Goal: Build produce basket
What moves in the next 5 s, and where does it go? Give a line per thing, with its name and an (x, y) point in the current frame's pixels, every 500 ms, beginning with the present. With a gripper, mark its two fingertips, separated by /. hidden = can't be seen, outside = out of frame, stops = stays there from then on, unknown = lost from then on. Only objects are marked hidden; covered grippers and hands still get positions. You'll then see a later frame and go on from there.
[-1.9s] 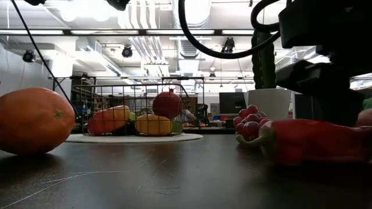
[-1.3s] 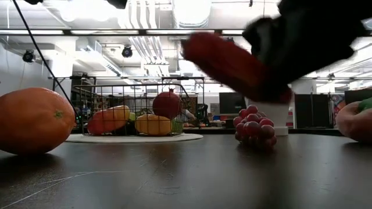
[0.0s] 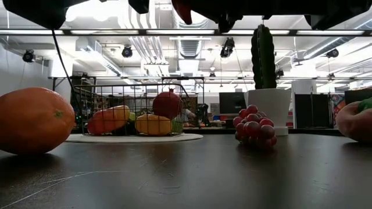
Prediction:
red chili pepper: (179, 1) (181, 3) (174, 24) (143, 52) (111, 80) (110, 95) (112, 103) (113, 108) stops
left gripper: (180, 0)/(174, 0) (183, 0)/(176, 0) (176, 0)/(171, 2) (146, 33)/(140, 34) (116, 66)/(109, 66) (117, 81)/(110, 81) (122, 79)/(102, 79) (126, 63)/(99, 65) (137, 30)/(120, 37) (153, 12)/(150, 24) (153, 14)/(151, 24)
right gripper: (176, 0)/(187, 6) (176, 0)/(188, 9) (179, 3)/(189, 21) (184, 15)/(195, 30) (189, 27)/(200, 39) (189, 27)/(200, 39) (191, 25)/(200, 38) (193, 28)/(202, 41) (207, 39)/(215, 54) (257, 59)/(257, 69) (328, 91)/(316, 84)

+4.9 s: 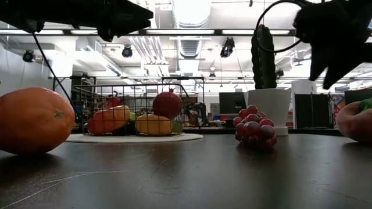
pink peach: (360, 121) (360, 121) (360, 121) (361, 121) (359, 120) (332, 98) (270, 48) (228, 30) (217, 31) (217, 32) (217, 34)
left gripper: (153, 14)/(151, 24) (153, 12)/(151, 22) (153, 11)/(151, 21) (153, 10)/(151, 20) (153, 10)/(151, 20) (153, 10)/(151, 20) outside (189, 0)/(177, 0) (207, 7)/(194, 10) (220, 14)/(207, 18) (220, 18)/(209, 22)
right gripper: (325, 89)/(311, 81) (338, 101)/(335, 95) (351, 114)/(359, 109) (356, 120)/(368, 116) (354, 118)/(365, 114) (328, 90)/(339, 93) (270, 31)/(280, 48) (231, 8)/(239, 33) (221, 10)/(228, 35) (221, 10)/(228, 35) (219, 6)/(229, 39)

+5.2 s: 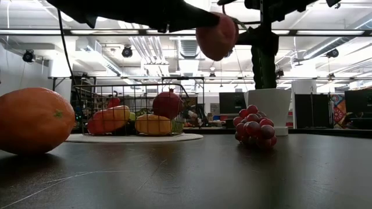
pink peach: (217, 36) (175, 58) (133, 80) (114, 93) (111, 99) (108, 106) (108, 106) (108, 106) (108, 106) (110, 107) (112, 109)
left gripper: (220, 20)/(209, 23) (180, 45)/(166, 47) (140, 71)/(122, 72) (124, 82)/(102, 82) (126, 82)/(99, 82) (127, 83)/(95, 83) (127, 77)/(106, 77) (128, 71)/(118, 72) (121, 77)/(118, 77) (113, 93)/(110, 93) (118, 91)/(115, 91)
right gripper: (217, 3)/(230, 41) (229, 2)/(233, 34) (242, 1)/(237, 27) (247, 0)/(238, 24) (247, 0)/(238, 24) (247, 0)/(238, 24) (248, 0)/(238, 23) (248, 0)/(239, 21) (247, 0)/(238, 23) (243, 0)/(237, 28) (241, 0)/(237, 30)

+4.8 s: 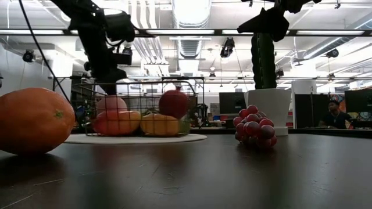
orange: (31, 121) (31, 121) (31, 121) (31, 121) (31, 121) (31, 121) (31, 121) (31, 121) (31, 121) (37, 118) (83, 76)
left gripper: (115, 99)/(112, 99) (121, 80)/(119, 81) (139, 33)/(136, 34) (135, 27)/(131, 30) (74, 55)/(35, 13) (59, 77)/(9, 56) (49, 87)/(0, 71) (49, 98)/(0, 86) (49, 110)/(0, 102) (54, 114)/(6, 113) (91, 73)/(62, 72)
right gripper: (241, 0)/(237, 30) (241, 0)/(237, 30) (251, 20)/(241, 49) (257, 25)/(245, 55) stops

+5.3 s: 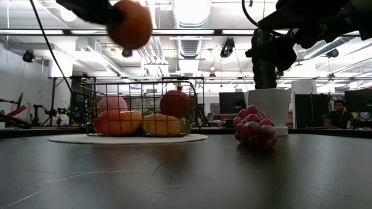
orange: (130, 25) (149, 35) (145, 71) (144, 89) (144, 90) (144, 90) (145, 89) (144, 88) (144, 88) (142, 96) (140, 104)
left gripper: (134, 26)/(123, 17) (143, 36)/(153, 29) (135, 72)/(152, 69) (132, 88)/(150, 89) (132, 89)/(151, 90) (133, 88)/(152, 89) (133, 87)/(153, 88) (133, 87)/(153, 87) (132, 86)/(153, 86) (137, 76)/(157, 72) (148, 56)/(161, 39)

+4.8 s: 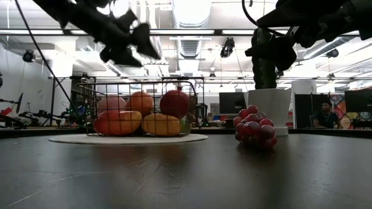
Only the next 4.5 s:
bunch of red grapes: (255, 128) (255, 128) (255, 128) (255, 128) (255, 128) (255, 128) (254, 128) (253, 127) (244, 115) (217, 74)
left gripper: (143, 66)/(161, 59) (156, 39)/(160, 9) (164, 46)/(167, 17) (165, 46)/(169, 16) (164, 46)/(169, 17) (163, 45)/(169, 18) (164, 44)/(169, 16) (164, 42)/(169, 16) (160, 33)/(165, 11) (148, 11)/(147, 3)
right gripper: (256, 23)/(244, 53) (255, 26)/(245, 55) (255, 27)/(246, 58) (261, 22)/(254, 56) (255, 60)/(250, 76) (248, 98)/(253, 98) (248, 112)/(253, 110) (246, 109)/(250, 108) (237, 91)/(241, 90) (215, 43)/(218, 44)

